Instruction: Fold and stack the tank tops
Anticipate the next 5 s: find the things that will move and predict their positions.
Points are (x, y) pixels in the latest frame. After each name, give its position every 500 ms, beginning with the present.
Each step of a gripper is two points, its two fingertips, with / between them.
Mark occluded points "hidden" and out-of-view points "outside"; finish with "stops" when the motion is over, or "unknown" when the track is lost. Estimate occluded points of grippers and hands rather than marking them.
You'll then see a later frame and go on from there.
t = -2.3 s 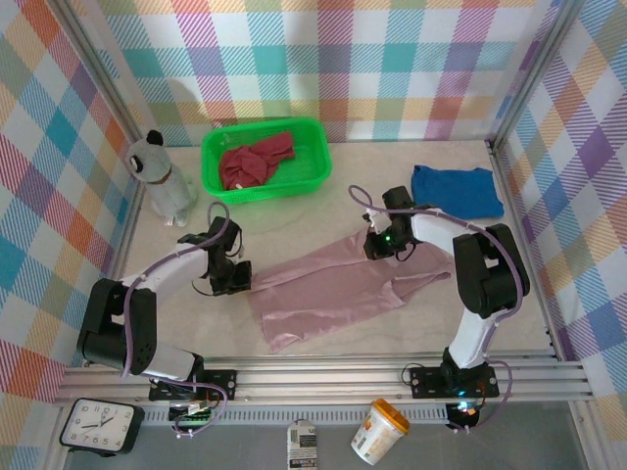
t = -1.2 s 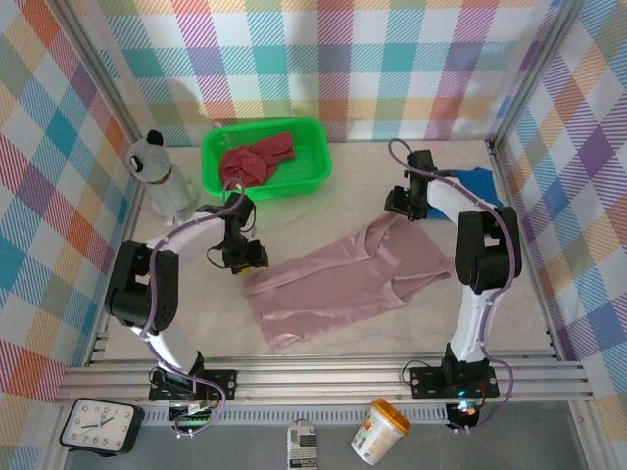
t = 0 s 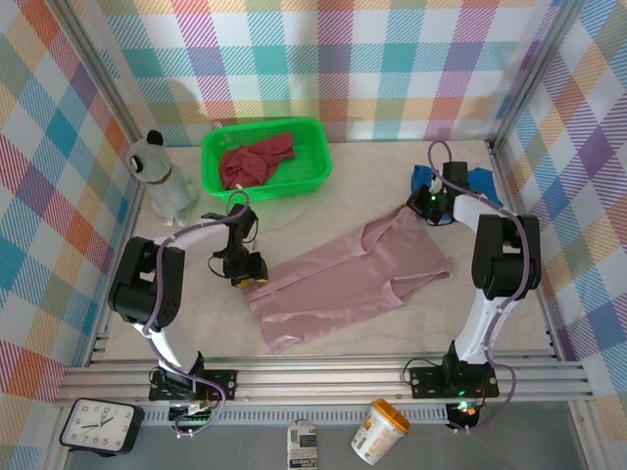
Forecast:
pink tank top: (348, 279) (348, 279) (348, 279) (348, 279) (347, 279) (341, 278) (330, 273) (315, 265) stops
robot's left gripper: (249, 285)/(262, 282) (249, 286)/(262, 283) (248, 288)/(262, 285) (256, 273)/(270, 270) (259, 278)/(272, 277) (247, 279)/(260, 280) (238, 280)/(252, 281) (220, 277)/(235, 276) (214, 295)/(230, 291) (219, 301)/(232, 297) (221, 301)/(229, 299)
robot's right gripper: (408, 204)/(409, 205) (410, 214)/(411, 215) (412, 213)/(418, 218) (382, 218)/(390, 223) (357, 278)/(370, 282) (381, 289)/(395, 293) (374, 275)/(381, 277) (348, 255)/(358, 255) (288, 291)/(300, 279) (268, 350)/(275, 328) (255, 346)/(260, 326)

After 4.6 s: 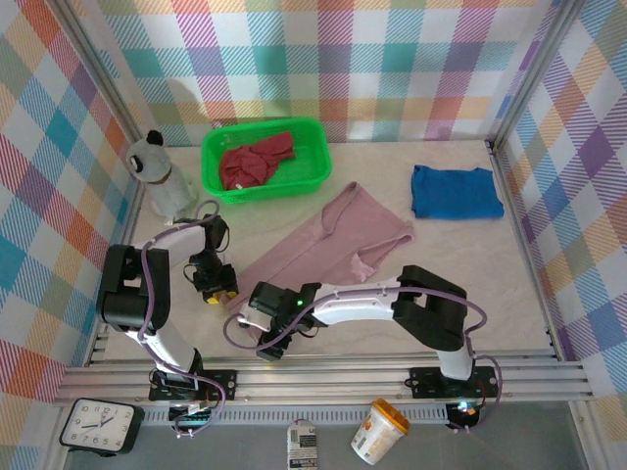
pink tank top: (315, 265) (311, 264) (313, 259) (327, 250) (333, 247) stops
robot's left gripper: (219, 301)/(232, 297) (223, 301)/(227, 299) (225, 281)/(226, 281) (253, 243)/(254, 243) (285, 230)/(285, 230) (296, 228)/(297, 228) (301, 226)/(308, 226) (300, 212)/(312, 211) (291, 225)/(305, 225) (279, 240)/(292, 242) (277, 247)/(282, 248)
robot's right gripper: (263, 350)/(270, 329) (253, 341)/(256, 326) (255, 327)/(255, 325) (293, 286)/(294, 285) (321, 267)/(322, 267) (333, 265)/(334, 265) (338, 272)/(342, 271) (357, 262)/(365, 261) (356, 262)/(367, 261) (357, 267)/(369, 265) (359, 272)/(369, 270)

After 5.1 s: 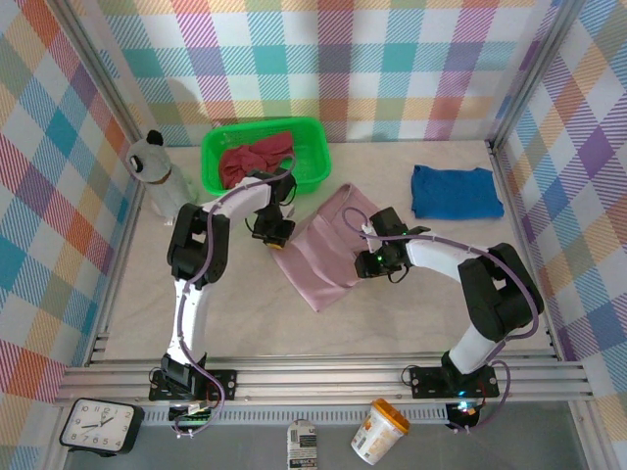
pink tank top: (336, 246) (328, 246) (320, 246) (316, 247) (312, 248) (303, 251) (284, 258) (276, 257) (269, 259) (263, 263) (271, 263)
robot's left gripper: (277, 247)/(277, 247) (268, 249)/(268, 249) (261, 250)/(261, 250) (258, 250)/(258, 250) (254, 247)/(254, 247) (245, 252)/(245, 252) (223, 257)/(223, 257) (222, 233)/(222, 233) (245, 216)/(245, 216) (209, 234)/(210, 234) (229, 223)/(230, 223)
robot's right gripper: (359, 272)/(368, 270) (355, 267)/(366, 263) (302, 319)/(310, 301) (299, 319)/(304, 299) (291, 317)/(294, 295) (290, 306)/(290, 304) (274, 315)/(274, 314) (274, 287)/(275, 286) (293, 274)/(293, 274) (261, 304)/(262, 303) (280, 286)/(281, 286)

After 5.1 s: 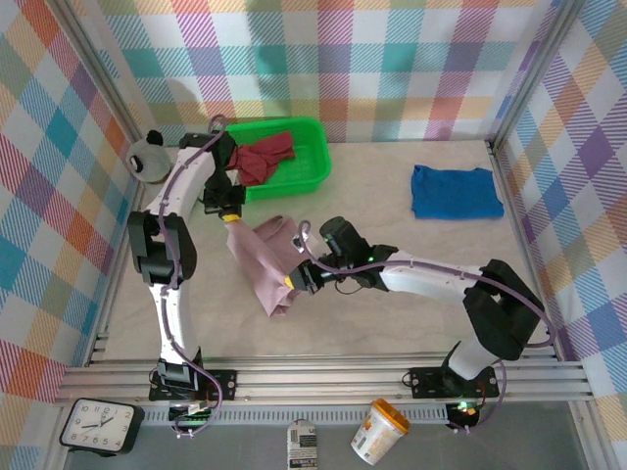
pink tank top: (273, 262) (286, 255) (299, 256) (310, 261) (315, 266) (317, 269) (318, 271) (319, 272) (318, 275) (315, 289) (314, 295)
red tank top: (254, 161) (254, 161) (254, 161) (254, 161) (256, 164) (261, 169) (265, 173) stops
robot's left gripper: (234, 219)/(234, 219) (263, 207)/(263, 207) (286, 206)/(287, 206) (305, 208)/(309, 206) (298, 203)/(310, 200) (293, 227)/(303, 226) (292, 228)/(303, 228) (293, 239)/(305, 240) (289, 253)/(300, 254) (278, 295)/(291, 294) (273, 279)/(289, 276)
robot's right gripper: (287, 282)/(287, 281) (313, 267)/(313, 266) (326, 270)/(327, 270) (338, 284)/(338, 284) (345, 290)/(348, 289) (347, 298)/(357, 295) (348, 298)/(356, 296) (348, 297)/(358, 295) (351, 297)/(358, 294) (351, 278)/(358, 275) (347, 275)/(358, 272)

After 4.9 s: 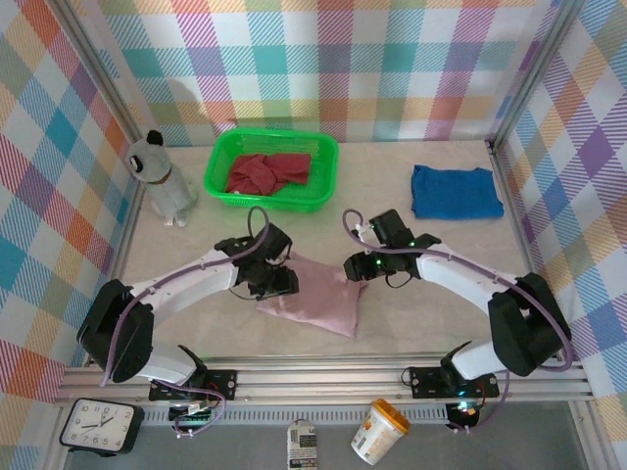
pink tank top: (315, 295) (313, 295) (315, 291) (325, 288) (328, 289) (329, 289) (328, 288) (345, 273) (391, 231) (424, 195) (440, 186)
robot's left gripper: (275, 293)/(292, 290) (275, 265)/(289, 265) (287, 257)/(287, 257) (301, 246)/(301, 246) (310, 244)/(315, 244) (297, 236)/(312, 239) (292, 266)/(306, 268) (309, 272)/(309, 272) (362, 228)/(362, 228) (390, 197)/(391, 197) (401, 174)/(401, 174)
robot's right gripper: (347, 271)/(358, 268) (347, 276)/(358, 274) (350, 265)/(351, 265) (369, 276)/(370, 276) (374, 283)/(377, 283) (366, 279)/(386, 282) (355, 291)/(367, 293) (376, 274)/(378, 274) (423, 212)/(426, 212) (455, 180)/(458, 179) (468, 155)/(471, 155)

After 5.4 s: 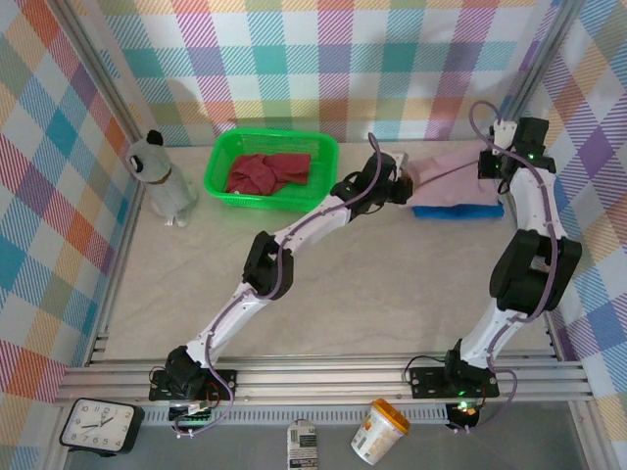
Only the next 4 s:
pink tank top: (452, 178) (450, 194) stops
green plastic basket: (271, 168) (271, 168) (271, 168) (271, 168) (271, 168) (271, 168) (269, 166) (264, 163) (259, 160)
red tank top: (265, 172) (265, 172) (265, 172) (265, 172) (265, 172) (267, 172) (269, 177) (272, 185) (274, 194)
robot's left gripper: (411, 188)/(411, 188) (406, 197)/(412, 198) (394, 193)/(409, 194) (331, 159)/(351, 162) (254, 171)/(275, 173) (252, 181)/(264, 182) (253, 159)/(253, 159) (244, 141)/(245, 141) (261, 157)/(262, 157)
robot's right gripper: (486, 162)/(489, 162) (482, 179)/(487, 179) (486, 173)/(501, 174) (436, 176)/(455, 180) (359, 195)/(377, 196) (322, 210)/(338, 211) (304, 202)/(317, 203) (298, 186)/(312, 188) (315, 186)/(331, 186)

